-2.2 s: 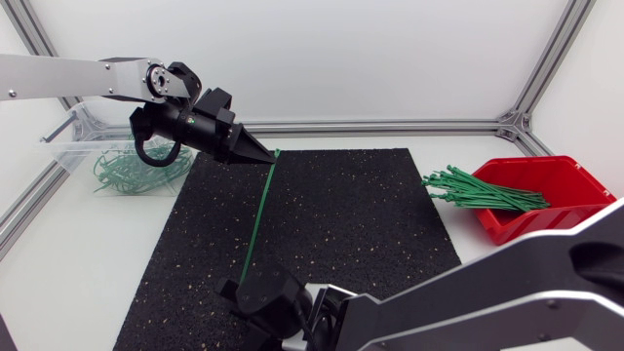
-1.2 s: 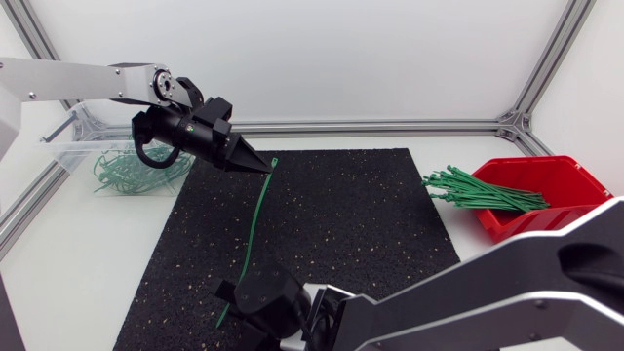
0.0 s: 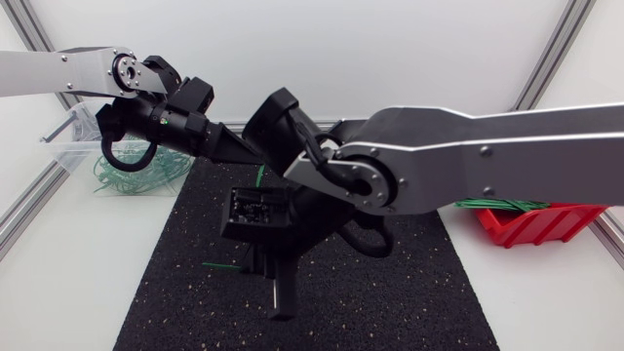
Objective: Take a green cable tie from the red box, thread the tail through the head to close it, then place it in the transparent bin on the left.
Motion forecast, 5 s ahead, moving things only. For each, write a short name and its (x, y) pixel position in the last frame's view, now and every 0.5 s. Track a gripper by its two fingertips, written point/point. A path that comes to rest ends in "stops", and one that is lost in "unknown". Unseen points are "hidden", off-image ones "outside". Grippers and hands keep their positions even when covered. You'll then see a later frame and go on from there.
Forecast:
green cable tie: (253, 224) (261, 220) (274, 214) (283, 205) (291, 197) (297, 193) (299, 186) (298, 175) (307, 174) (314, 173) (316, 170)
robot's left gripper: (265, 165)/(265, 165) (275, 169)/(275, 169) (279, 172)/(279, 172) (285, 156)/(285, 156) (292, 141)/(292, 141) (288, 145)/(288, 145) (294, 143)/(294, 143) (290, 133)/(290, 133) (299, 132)/(299, 132) (300, 129)/(300, 129) (298, 122)/(298, 122)
robot's right gripper: (239, 275)/(239, 275) (250, 267)/(250, 267) (263, 244)/(263, 244) (260, 250)/(260, 250) (270, 204)/(270, 204) (273, 172)/(273, 172) (267, 153)/(267, 153) (256, 130)/(256, 130) (263, 131)/(263, 131) (270, 98)/(270, 98) (271, 97)/(271, 97)

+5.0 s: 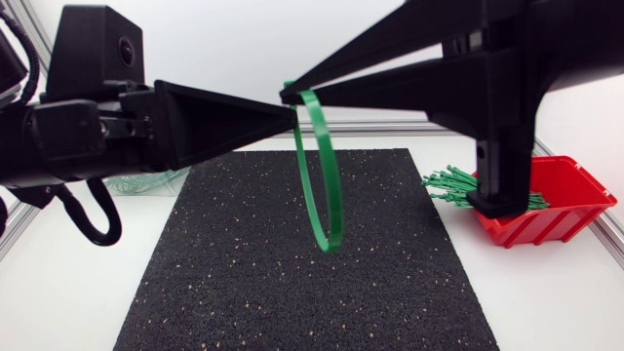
green cable tie: (316, 170) (312, 168) (309, 166) (305, 164) (302, 165) (299, 166) (297, 163) (295, 154) (289, 159) (286, 144) (278, 141)
robot's left gripper: (298, 122)/(298, 122) (300, 122)/(300, 122) (300, 123)/(300, 123) (300, 121)/(300, 121) (300, 121)/(300, 121) (300, 121)/(300, 121) (299, 121)/(299, 121) (298, 121)/(298, 121) (294, 118)/(294, 118) (280, 108)/(280, 108) (281, 108)/(281, 108)
robot's right gripper: (271, 97)/(271, 97) (266, 99)/(266, 99) (255, 95)/(255, 95) (258, 91)/(258, 91) (261, 94)/(261, 94) (266, 97)/(266, 97) (255, 104)/(255, 104) (280, 83)/(280, 83) (265, 88)/(270, 108) (272, 77)/(281, 112) (295, 76)/(303, 109)

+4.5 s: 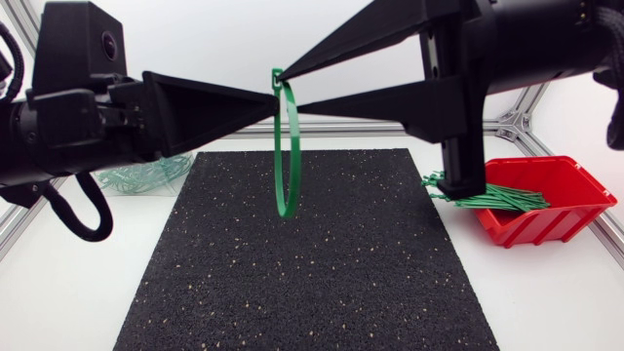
green cable tie: (286, 144) (278, 141) (273, 138) (268, 137) (262, 137) (262, 135) (264, 133) (269, 130) (268, 138) (256, 156) (171, 104)
robot's left gripper: (280, 108)/(280, 108) (281, 108)/(281, 108) (279, 105)/(279, 105) (277, 103)/(277, 103) (274, 102)/(274, 102) (274, 112)/(274, 112) (273, 112)/(273, 112) (273, 125)/(273, 125) (269, 126)/(269, 126) (257, 148)/(257, 148) (145, 86)/(145, 86)
robot's right gripper: (272, 77)/(281, 112) (295, 76)/(303, 109) (275, 69)/(284, 103) (255, 59)/(266, 96) (262, 74)/(265, 85) (261, 77)/(262, 78) (264, 95)/(264, 95) (260, 131)/(260, 131) (267, 133)/(271, 141) (309, 162)/(340, 185) (354, 150)/(397, 167)

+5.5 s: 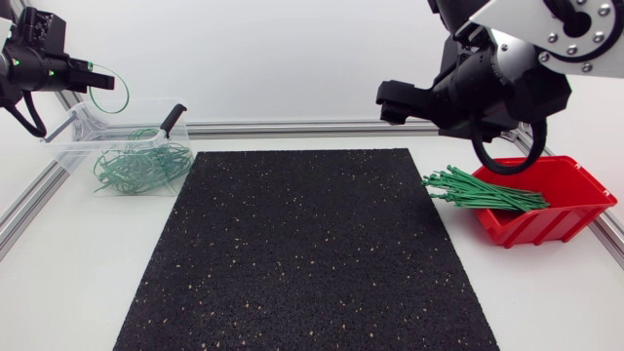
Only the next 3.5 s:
green cable tie: (108, 90) (103, 164) (103, 170) stops
robot's left gripper: (93, 76)/(93, 76) (83, 86)/(117, 95) (65, 61)/(118, 78) (29, 57)/(97, 76) outside/(69, 93) outside/(69, 135) (40, 189)/(104, 190) (73, 218)/(128, 220)
robot's right gripper: (387, 122)/(438, 134) (421, 114)/(480, 124) (467, 96)/(531, 99) (516, 106)/(588, 108) (549, 130)/outside (553, 160)/outside (509, 195)/(571, 195) (488, 213)/(541, 211)

